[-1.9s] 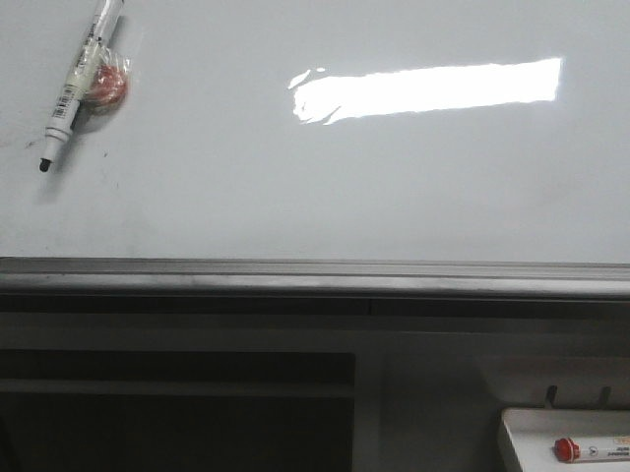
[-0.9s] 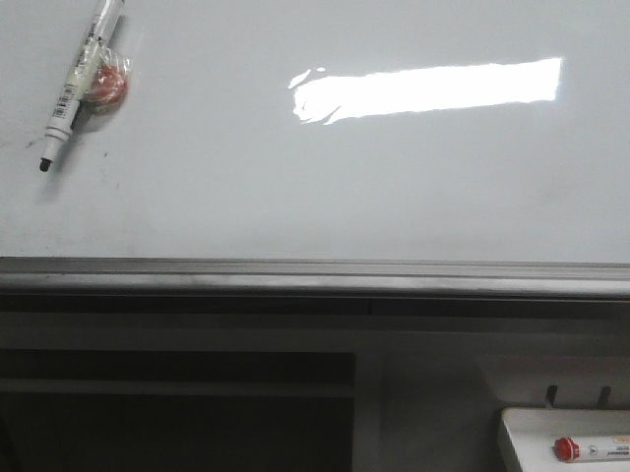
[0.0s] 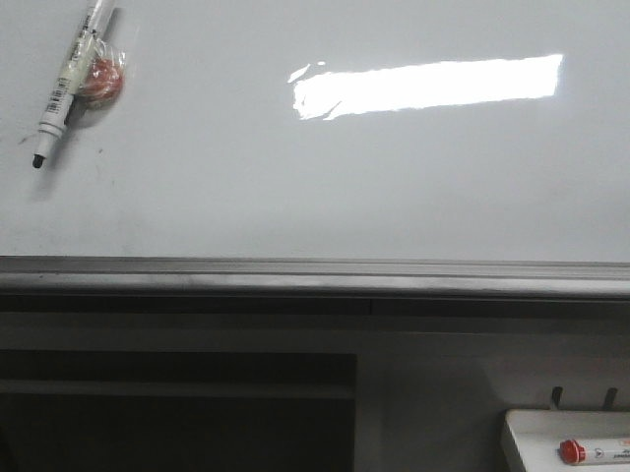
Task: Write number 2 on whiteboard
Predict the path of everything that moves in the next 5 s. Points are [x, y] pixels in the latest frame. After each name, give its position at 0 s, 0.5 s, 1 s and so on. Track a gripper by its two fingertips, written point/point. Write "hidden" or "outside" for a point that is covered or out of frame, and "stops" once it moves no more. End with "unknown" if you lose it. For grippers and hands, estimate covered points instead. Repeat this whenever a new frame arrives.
black marker with taped red magnet: [80, 71] [83, 72] [83, 72] [87, 73] [27, 21] hidden [77, 10] [67, 12] hidden hidden hidden
left gripper: outside outside [87, 85]/[22, 96] [98, 114]/[74, 57] outside [44, 35]/[64, 2] [21, 62]/[46, 18] [9, 72]/[33, 24] [6, 29]/[20, 5] outside outside

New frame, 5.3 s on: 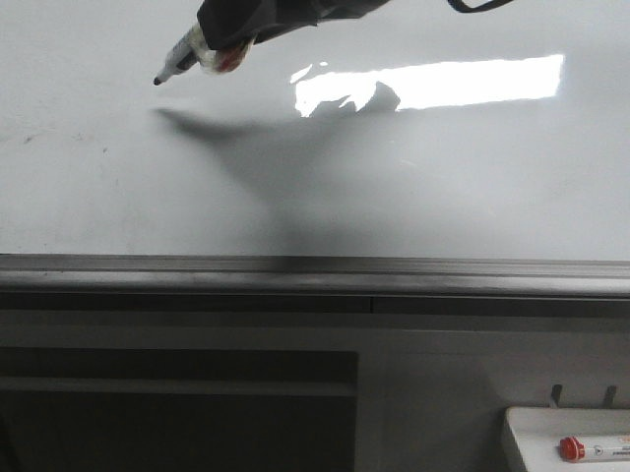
black marker with taped red magnet: [213, 45] [227, 65] [274, 28] [268, 87] [244, 147] [359, 103] hidden hidden hidden hidden hidden
right gripper: [205, 33]/[228, 31] [218, 56]/[240, 53] outside [241, 134]/[264, 130] [241, 136]/[264, 132] [360, 91]/[382, 90] outside outside outside outside outside

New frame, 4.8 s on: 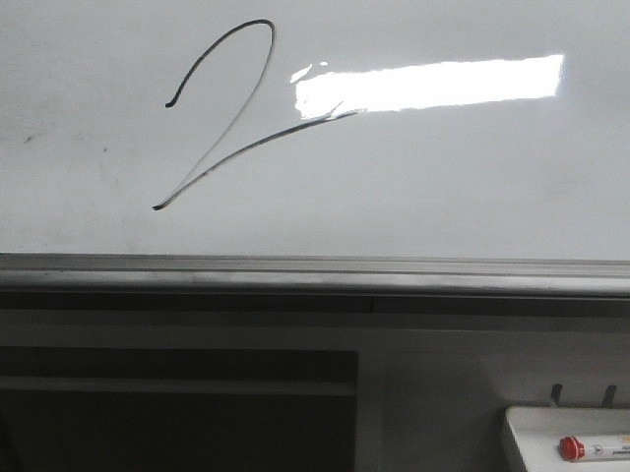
black marker with taped red magnet: hidden hidden [33, 18] [57, 25] [68, 31] [67, 38] stops
left gripper: outside outside [55, 39]/[26, 41] [80, 56]/[41, 53] [100, 57]/[45, 58] [115, 39]/[44, 53] outside outside outside outside outside
right gripper: outside outside outside outside outside outside outside outside outside [476, 61]/[494, 59] [484, 111]/[501, 106]

